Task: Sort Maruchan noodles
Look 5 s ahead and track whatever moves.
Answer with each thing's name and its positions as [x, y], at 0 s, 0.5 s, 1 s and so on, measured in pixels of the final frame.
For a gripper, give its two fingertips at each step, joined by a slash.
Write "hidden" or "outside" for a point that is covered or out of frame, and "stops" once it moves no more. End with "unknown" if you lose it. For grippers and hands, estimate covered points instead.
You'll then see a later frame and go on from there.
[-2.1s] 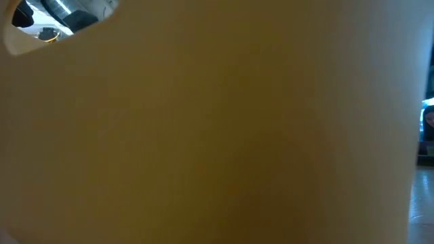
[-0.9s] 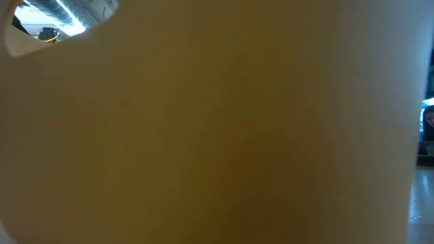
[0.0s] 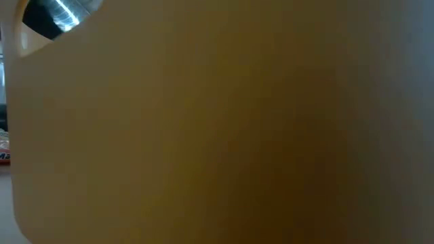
yellow plastic basket: [229, 115] [229, 115] [229, 115] [229, 115] [229, 115] [229, 115] [229, 115] [229, 115] [229, 115] [225, 116] [218, 116]
orange Maruchan ramen packet: hidden hidden [37, 157] [34, 152] [34, 151] [34, 149] [34, 155] [34, 153] [39, 107] hidden hidden

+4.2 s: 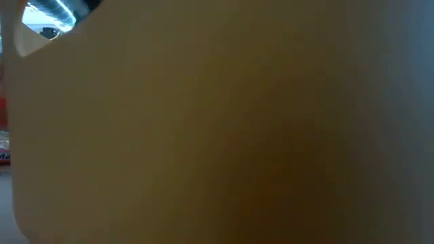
yellow plastic basket: [229, 115] [222, 116] [216, 116] [210, 117] [209, 121] [208, 125] stops
orange Maruchan ramen packet: [24, 147] [24, 147] [24, 147] [24, 147] [24, 147] [24, 147] [24, 147] [25, 147] [27, 147] [33, 149] [38, 150]
orange Maruchan ramen packet: [41, 91] hidden hidden hidden hidden [216, 125] stops
left gripper: outside outside outside [75, 138]/[82, 132] [82, 150]/[91, 143] [89, 163]/[100, 155] [73, 158]/[82, 153] [56, 154]/[65, 152] [39, 149]/[47, 148] [21, 141]/[32, 138] [10, 139]/[23, 133]
right gripper: outside outside outside outside outside [251, 85]/[268, 85] [232, 84]/[248, 82] [212, 84]/[229, 80] [192, 76]/[214, 73] [170, 37]/[216, 49] [146, 17]/[197, 38]

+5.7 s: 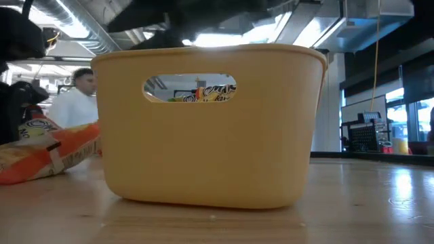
orange Maruchan ramen packet: [42, 150] [42, 150] [42, 152] [46, 150] [49, 147] [48, 133] [46, 106] [69, 82] [130, 60] [192, 39] [226, 44]
left gripper: [7, 150]/[22, 139] [0, 146]/[7, 136] [0, 152]/[0, 139] [8, 158]/[13, 144] [12, 160]/[21, 149] [10, 142]/[20, 131] [4, 100]/[13, 83] [1, 71]/[12, 50] [4, 61]/[21, 40] [6, 51]/[30, 30] [11, 47]/[40, 25]
right gripper: [108, 30]/[128, 52] [54, 70]/[102, 81] [47, 108]/[102, 115] [25, 113]/[87, 120] [18, 118]/[74, 122] [31, 111]/[66, 110] [41, 86]/[63, 86] [69, 62]/[84, 62] [127, 38]/[142, 38] [186, 14]/[199, 14] [221, 19]/[235, 20]

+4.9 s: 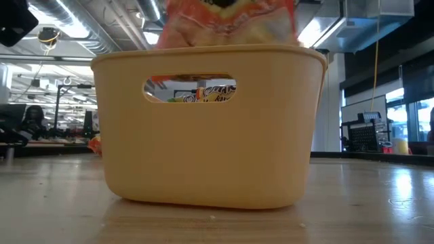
yellow plastic basket: [208, 125] [208, 125] [193, 125] [196, 126] stops
orange Maruchan ramen packet: [227, 33] [220, 91] [203, 91] [205, 112] [207, 129] stops
orange Maruchan ramen packet: [119, 144] [119, 144] [119, 144] [119, 144] [119, 144] [119, 144] [119, 144] [108, 144] [62, 148] [52, 152] [52, 152]
left gripper: [10, 46]/[37, 24] [19, 49]/[52, 31] [24, 52]/[63, 36] [32, 55]/[75, 42] [53, 69]/[94, 59] [115, 116]/[139, 110] [128, 131]/[148, 126] [124, 140]/[139, 138] [89, 140]/[103, 139] [100, 122]/[114, 117] [35, 101]/[50, 66]
right gripper: [221, 7]/[234, 7] [220, 68]/[237, 71] [210, 68]/[231, 71] [207, 50]/[222, 57] [214, 45]/[225, 54] [252, 88]/[269, 91] [252, 95]/[269, 98] [252, 95]/[269, 98] [254, 94]/[271, 97] [241, 75]/[261, 78] [166, 19]/[234, 34]

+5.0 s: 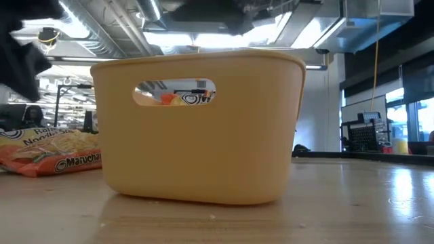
left gripper: [35, 101]/[50, 66] [19, 124]/[22, 107] [9, 141]/[4, 139] [30, 137]/[23, 137] [50, 133]/[42, 135] [48, 134]/[52, 133] [33, 139]/[46, 134] [14, 139]/[41, 134] [10, 140]/[38, 135] [10, 142]/[39, 136] [14, 144]/[41, 138]
right gripper: [166, 19]/[234, 34] [108, 76]/[155, 90] [62, 116]/[95, 130] [67, 92]/[114, 106] [72, 67]/[132, 83] [95, 65]/[138, 76] [122, 76]/[156, 80] [115, 73]/[149, 78] stops

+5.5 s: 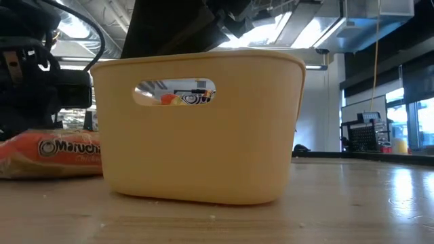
yellow plastic basket: [198, 127] [198, 127] [198, 127] [198, 127] [189, 126] [179, 126] [174, 125] stops
orange Maruchan ramen packet: [207, 129] [207, 129] [207, 129] [207, 129] [212, 124] [217, 119] [221, 117] stops
orange Maruchan ramen packet: [54, 153] [47, 150] [49, 123] [119, 7] [134, 37] [150, 67] [160, 86] stops
left gripper: [17, 146]/[44, 139] [44, 141]/[58, 132] [51, 103]/[69, 80] outside outside outside [163, 75]/[184, 66] [155, 52]/[180, 49] [134, 22]/[152, 20] [88, 51]/[111, 34] [62, 89]/[92, 70]
right gripper: [117, 75]/[151, 78] [128, 76]/[159, 81] outside [328, 96]/[334, 100] [332, 99]/[337, 104] [335, 103]/[340, 109] [335, 105]/[341, 110] [330, 104]/[336, 110] [312, 94]/[318, 100] [270, 55]/[276, 61] [239, 23]/[245, 28]

